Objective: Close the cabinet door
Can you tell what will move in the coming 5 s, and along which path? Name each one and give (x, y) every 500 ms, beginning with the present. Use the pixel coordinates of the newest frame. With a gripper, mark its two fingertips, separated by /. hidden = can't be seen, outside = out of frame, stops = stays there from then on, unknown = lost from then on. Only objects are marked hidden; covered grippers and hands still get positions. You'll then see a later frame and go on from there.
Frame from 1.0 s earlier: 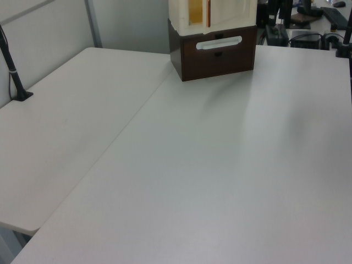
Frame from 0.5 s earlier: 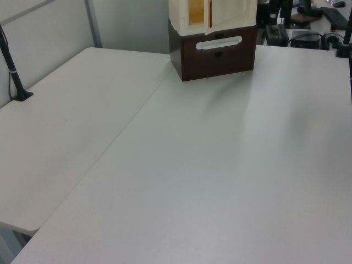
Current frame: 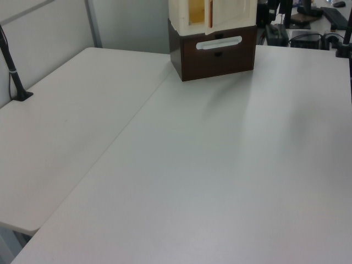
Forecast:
cream cabinet door with orange handle: (228, 14) (228, 14) (228, 14) (229, 14) (228, 14) (223, 12) (220, 11) stops
gripper: (282, 14)/(272, 21) (281, 15)/(272, 21) (264, 21)/(261, 23) (232, 22)/(230, 23) (219, 20)/(216, 20) (210, 16)/(207, 16) (207, 15)/(205, 15) (213, 6)/(210, 7) (213, 7)/(210, 7) (208, 27)/(206, 27) (229, 41)/(226, 43)

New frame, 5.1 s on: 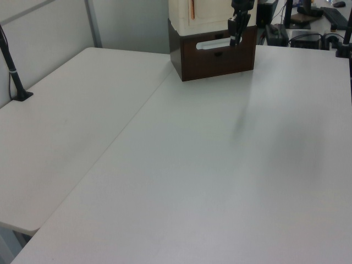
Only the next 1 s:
gripper: (236, 44)/(233, 46) (258, 45)/(252, 49) (269, 38)/(265, 46)

